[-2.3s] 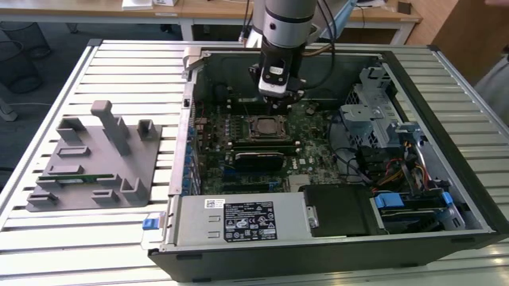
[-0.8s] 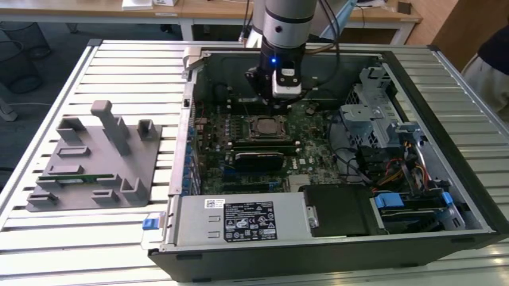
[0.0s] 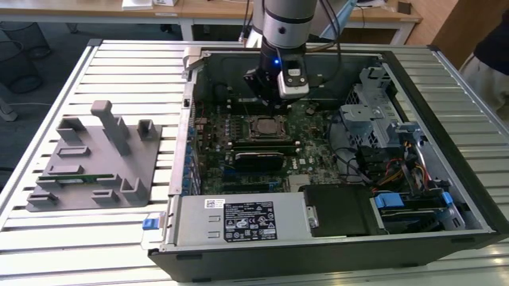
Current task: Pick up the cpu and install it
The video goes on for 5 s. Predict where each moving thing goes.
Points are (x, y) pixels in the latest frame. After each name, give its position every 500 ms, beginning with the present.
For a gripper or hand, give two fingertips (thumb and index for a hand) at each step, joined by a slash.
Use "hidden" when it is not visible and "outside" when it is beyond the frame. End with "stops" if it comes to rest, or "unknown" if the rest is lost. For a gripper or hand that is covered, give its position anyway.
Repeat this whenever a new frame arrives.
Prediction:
gripper: (270, 118)/(270, 118) (270, 119)/(270, 119) (270, 119)/(270, 119) (270, 119)/(270, 119) (268, 119)/(268, 119) (258, 120)/(257, 120) (251, 120)/(251, 120) (249, 118)/(248, 118) (244, 118)/(244, 118) (242, 118)/(242, 118) (241, 116)/(240, 116)

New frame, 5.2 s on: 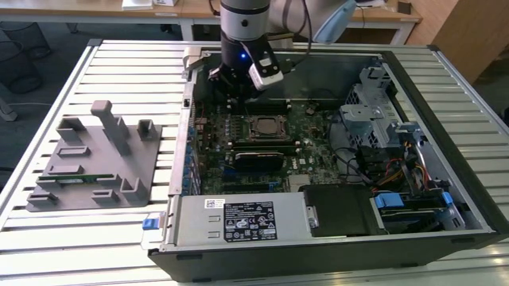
thin metal CPU socket lever: (246, 110) (246, 110) (246, 110) (246, 110) (246, 109) (246, 109) (247, 109) (251, 108) (255, 108) (261, 110) (262, 110)
gripper: (241, 115)/(240, 114) (239, 112)/(239, 112) (238, 110)/(237, 110) (237, 109)/(237, 109) (237, 107)/(236, 107) (237, 107)/(237, 107) (240, 107)/(240, 107) (246, 107)/(246, 107) (252, 107)/(252, 107) stops

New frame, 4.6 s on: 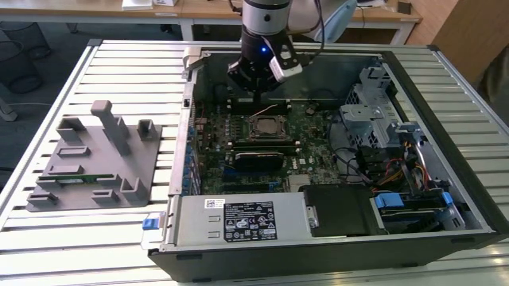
gripper: (256, 108)/(255, 108) (256, 108)/(256, 108) (258, 109)/(258, 109) (258, 108)/(258, 108) (260, 110)/(260, 110) (263, 111)/(262, 111) (264, 111)/(264, 111) (266, 111)/(266, 111) stops

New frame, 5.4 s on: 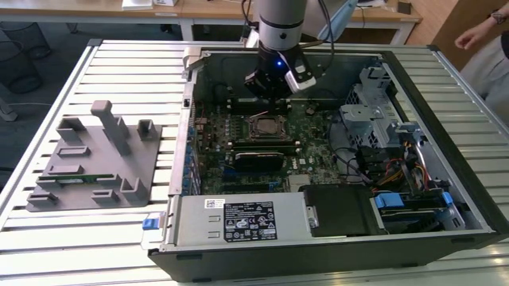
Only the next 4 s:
human hand on the left: (465, 48)/(457, 46) (473, 49)/(466, 47) (480, 50)/(475, 48) (460, 52)/(455, 49) (428, 51)/(421, 48) (396, 46)/(387, 44) (377, 31)/(370, 28) (368, 13)/(363, 9) outside
human hand on the right: outside outside outside outside outside (484, 79)/(485, 85) (488, 89)/(489, 95) (495, 100)/(496, 105) (483, 78)/(485, 85)

